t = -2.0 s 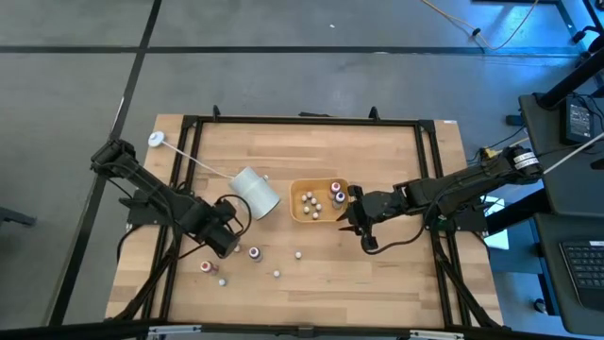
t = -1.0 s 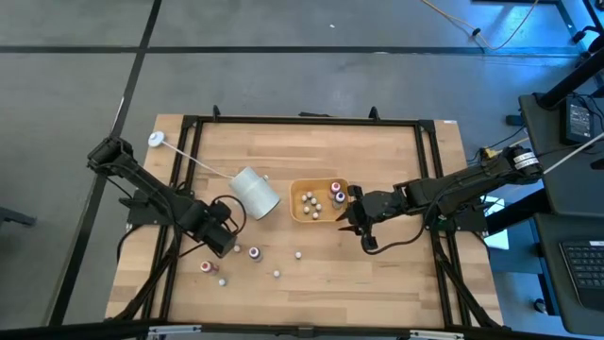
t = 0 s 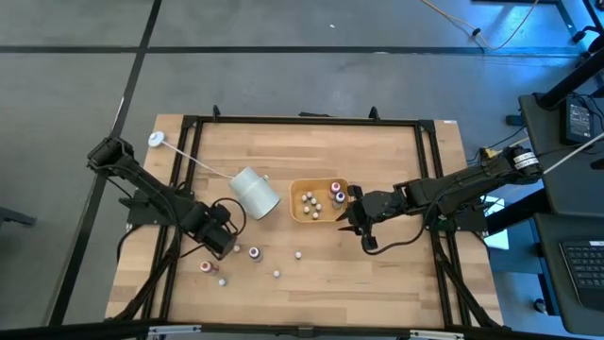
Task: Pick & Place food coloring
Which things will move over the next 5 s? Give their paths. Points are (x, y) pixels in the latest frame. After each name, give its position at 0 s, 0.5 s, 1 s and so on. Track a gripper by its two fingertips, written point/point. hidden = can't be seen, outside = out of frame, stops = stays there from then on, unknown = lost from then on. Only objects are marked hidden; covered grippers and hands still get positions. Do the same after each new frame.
yellow food coloring bottle: hidden hidden (267, 228) hidden hidden hidden hidden hidden (318, 248) stops
robot's left gripper: (209, 235)/(215, 241) (212, 239)/(216, 244) (236, 227)/(240, 233) (296, 228)/(295, 235) (315, 236)/(314, 244) (311, 239)/(310, 247) (311, 238)/(309, 248) (310, 240)/(308, 254) (305, 231)/(301, 247) (287, 222)/(282, 240) (255, 211)/(249, 228)
robot's right gripper: (338, 230)/(336, 221) (338, 230)/(336, 221) (338, 230)/(336, 221) (340, 230)/(338, 221) (343, 230)/(342, 222) (345, 230)/(345, 222) (345, 230)/(345, 222) (345, 230)/(345, 222) (345, 230)/(345, 222) (336, 235)/(335, 227) (328, 238)/(325, 220)

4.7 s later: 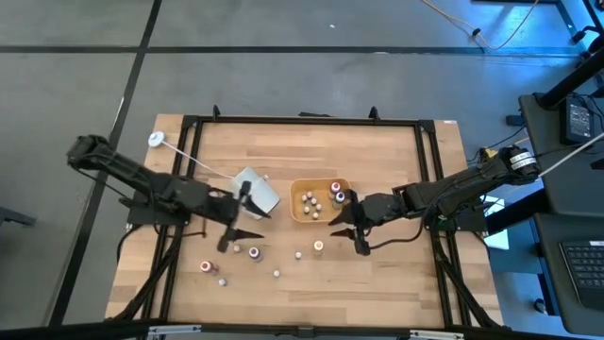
robot's left gripper: (271, 217)/(265, 235) (250, 207)/(244, 224) stops
robot's right gripper: (331, 235)/(329, 226) (324, 239)/(319, 217) (321, 244)/(316, 227) (320, 252)/(315, 239) (319, 253)/(314, 240) (320, 253)/(315, 240) (320, 250)/(318, 242) (334, 221)/(333, 213) (337, 216)/(337, 208) (342, 213)/(343, 206) (343, 214)/(343, 205)

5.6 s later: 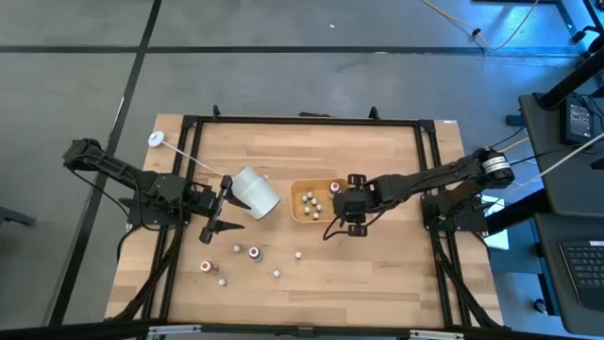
robot's right gripper: (345, 214)/(345, 203) (328, 223)/(328, 212) (311, 244)/(307, 224) (303, 253)/(297, 233) (301, 261)/(295, 248) (299, 261)/(295, 250) (299, 257)/(297, 251) (298, 257)/(296, 251) (299, 258)/(296, 250) (300, 261)/(294, 247) (297, 266)/(292, 253)

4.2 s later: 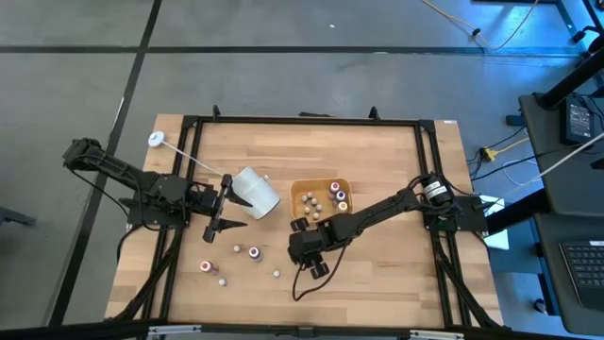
robot's right gripper: (299, 259)/(295, 249) (299, 261)/(293, 247) (298, 266)/(293, 255) (298, 259)/(296, 254) (303, 231)/(302, 226) (308, 204)/(308, 200) (313, 209)/(314, 205) (317, 197)/(318, 192) (316, 194)/(318, 190) (316, 193)/(318, 189) (301, 192)/(302, 187)

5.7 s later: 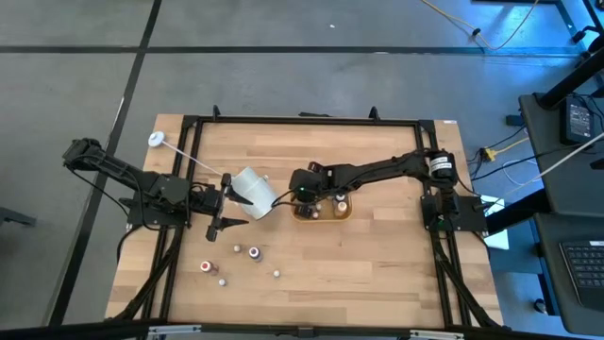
robot's left gripper: (253, 204)/(250, 221) (253, 204)/(250, 221) (253, 204)/(250, 221) (253, 204)/(250, 221) (253, 204)/(250, 221) (253, 204)/(250, 221) (257, 208)/(253, 224) (270, 236)/(264, 253) (273, 248)/(268, 264) (271, 248)/(266, 264) (263, 244)/(260, 259)
robot's right gripper: (298, 193)/(299, 189) (298, 194)/(300, 190) (298, 194)/(300, 190) (297, 195)/(299, 189) (296, 195)/(299, 188) (329, 208)/(331, 199) (352, 239)/(352, 230) (346, 240)/(345, 231) stops

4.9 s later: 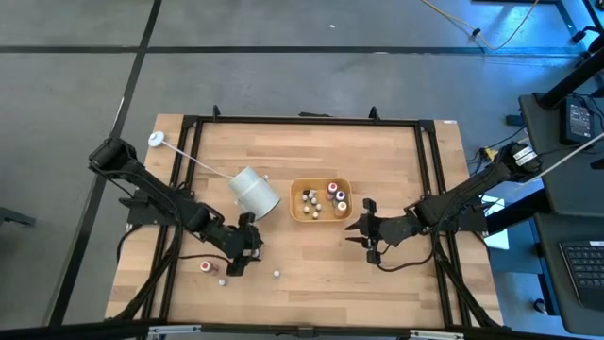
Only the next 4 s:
purple food coloring bottle: (256, 254) (258, 254) (274, 244) (306, 217) (322, 198) (321, 195) stops
robot's left gripper: (264, 244)/(261, 259) (261, 246)/(259, 256) (276, 250)/(275, 257) (313, 202)/(314, 210) (327, 187)/(328, 193) (325, 184)/(327, 192) stops

